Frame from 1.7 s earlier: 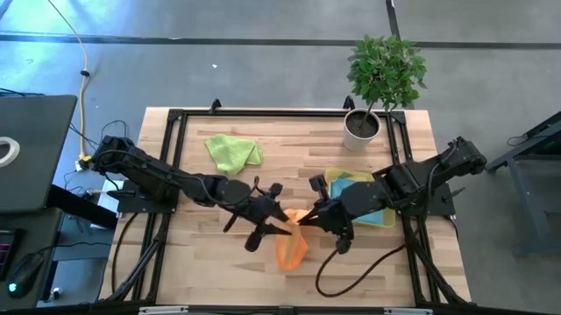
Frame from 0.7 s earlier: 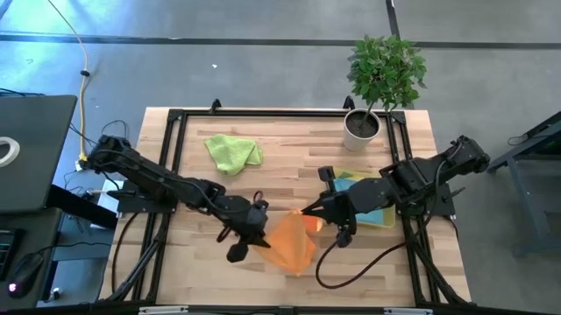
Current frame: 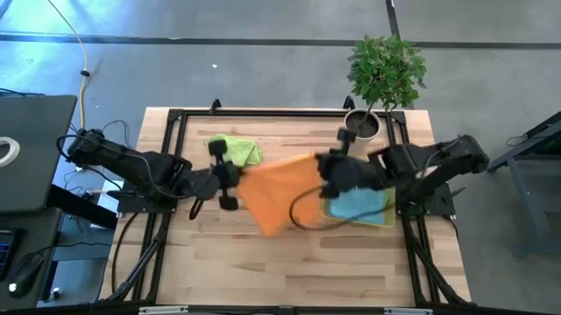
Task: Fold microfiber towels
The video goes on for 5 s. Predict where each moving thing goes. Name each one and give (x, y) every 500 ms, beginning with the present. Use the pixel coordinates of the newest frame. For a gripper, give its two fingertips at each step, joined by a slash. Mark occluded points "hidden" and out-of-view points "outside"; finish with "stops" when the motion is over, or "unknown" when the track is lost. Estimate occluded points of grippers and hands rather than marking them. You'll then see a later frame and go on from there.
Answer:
orange microfiber towel: (279, 190) (271, 181) (266, 179) (271, 207) (275, 228) (275, 223) stops
robot's left gripper: (251, 170)/(251, 170) (239, 128)/(239, 128) (249, 211)/(249, 211) (260, 282)/(260, 282) (246, 247)/(246, 247) (252, 217)/(252, 217) (252, 213)/(252, 213) (251, 209)/(251, 209) (251, 205)/(251, 205) (248, 195)/(250, 203) (249, 214)/(250, 222)
robot's right gripper: (315, 156)/(315, 156) (305, 127)/(305, 127) (300, 201)/(300, 201) (319, 258)/(319, 258) (307, 236)/(307, 236) (301, 208)/(301, 208) (302, 198)/(302, 197) (302, 201)/(303, 195) (302, 207)/(302, 202) (304, 206)/(305, 200) (318, 212)/(319, 207)

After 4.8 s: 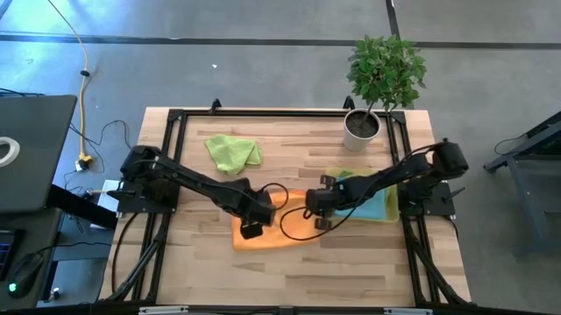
orange microfiber towel: (274, 221) (274, 222) (273, 222) (272, 229) (270, 230) (270, 230) (271, 230) (272, 230) (274, 227) (282, 213) (285, 207)
robot's left gripper: (250, 205)/(252, 213) (248, 219)/(250, 227) (247, 221)/(249, 228) (241, 241)/(245, 248) (249, 257)/(253, 264) (244, 255)/(248, 261) (243, 257)/(247, 263) (247, 251)/(251, 257) (249, 237)/(253, 243) stops
robot's right gripper: (313, 208)/(314, 203) (313, 214)/(314, 208) (308, 222)/(310, 217) (309, 232)/(311, 227) (303, 218)/(304, 212) (296, 207)/(299, 201) (291, 205)/(297, 197) (291, 208)/(295, 203) (295, 204)/(296, 203) (306, 182)/(306, 182) (296, 190)/(296, 190)

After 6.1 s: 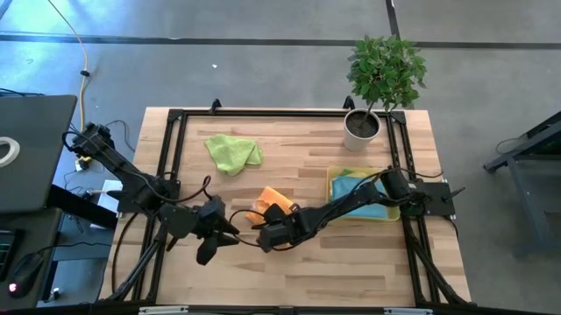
orange microfiber towel: (275, 217) (278, 218) (279, 218) (279, 218) (279, 218) (279, 217) (305, 220) (331, 223) (349, 236) (357, 233) (361, 217)
robot's left gripper: (239, 234)/(239, 242) (238, 236)/(238, 245) (239, 236)/(238, 245) (239, 235)/(238, 244) (238, 234)/(238, 243) (238, 234)/(237, 243) (237, 235)/(236, 244) (237, 235)/(236, 244) (244, 221)/(244, 230) (254, 197)/(256, 205) (263, 178)/(266, 184)
robot's right gripper: (270, 226)/(271, 226) (269, 221)/(276, 215) (279, 202)/(286, 195) (275, 202)/(280, 195) (273, 206)/(277, 200) (278, 200)/(278, 200) (310, 198)/(310, 198) (334, 211)/(334, 211) (346, 233)/(346, 233) (360, 230)/(360, 230) (364, 194)/(364, 194)

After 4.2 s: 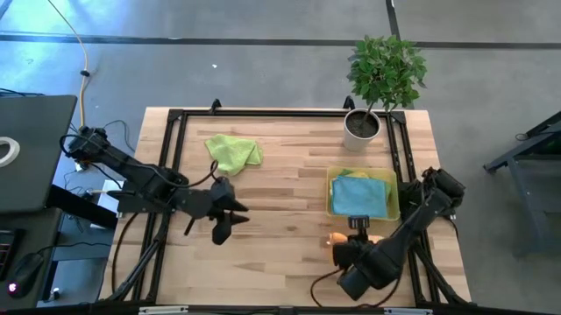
orange microfiber towel: (355, 242) (359, 227) (362, 211) (354, 196) stops
green microfiber towel: (233, 153) (233, 153) (233, 153) (233, 153) (233, 153) (233, 153) (233, 154) (237, 159) (244, 168) (255, 180) (265, 191)
robot's left gripper: (248, 211)/(249, 219) (258, 191)/(259, 199) (265, 171)/(267, 178) (265, 161)/(268, 167) (268, 149)/(271, 156) (256, 133)/(260, 139) (239, 147)/(243, 152) (237, 158)/(240, 163) (250, 175)/(253, 181) (277, 201)/(279, 208) (279, 217)/(281, 224)
robot's right gripper: (350, 240)/(350, 240) (369, 213)/(369, 213) (356, 191)/(356, 191) (347, 178)/(347, 178) (345, 181)/(346, 174) (341, 172)/(346, 166) (333, 166)/(340, 162) (332, 164)/(339, 161) (332, 168)/(338, 164) (324, 175)/(329, 171) (297, 192)/(302, 186)

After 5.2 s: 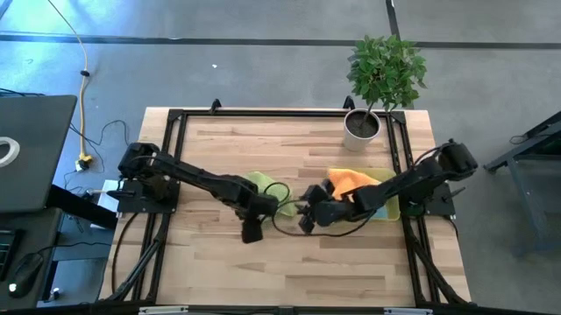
green microfiber towel: (269, 196) (268, 196) (268, 196) (269, 196) (282, 198) (288, 200) (288, 194) (296, 198) (302, 214) (304, 211) (305, 209)
robot's left gripper: (254, 218)/(255, 226) (230, 224)/(230, 232) (233, 216)/(233, 224) (237, 207)/(238, 215) (264, 205)/(262, 213) (288, 182)/(289, 191) (288, 179)/(289, 188) (272, 183)/(272, 190) (287, 196)/(286, 201) (293, 199)/(291, 211) (294, 194)/(292, 204)
robot's right gripper: (295, 204)/(299, 198) (293, 220)/(295, 212) (291, 216)/(292, 209) (292, 213)/(292, 213) (289, 195)/(289, 195) (293, 186)/(293, 186) (296, 187)/(296, 187) (306, 189)/(306, 189) (308, 199)/(308, 199) stops

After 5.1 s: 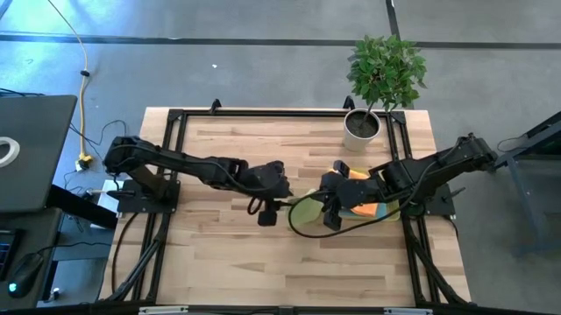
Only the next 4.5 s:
green microfiber towel: (305, 208) (304, 208) (295, 205) (289, 206) (287, 210) stops
robot's left gripper: (292, 195)/(291, 203) (288, 211)/(288, 213) (272, 210)/(272, 211) (256, 210)/(256, 210) (251, 212)/(251, 212) (250, 208)/(250, 208) (253, 208)/(253, 208) (254, 203)/(254, 203) stops
robot's right gripper: (311, 196)/(311, 196) (311, 196)/(311, 196) (312, 196)/(312, 196) (310, 215)/(310, 215) (303, 226)/(305, 220) (302, 220)/(305, 213) (296, 206)/(300, 202) (297, 212)/(300, 208) (296, 209)/(300, 205) (291, 216)/(295, 211)

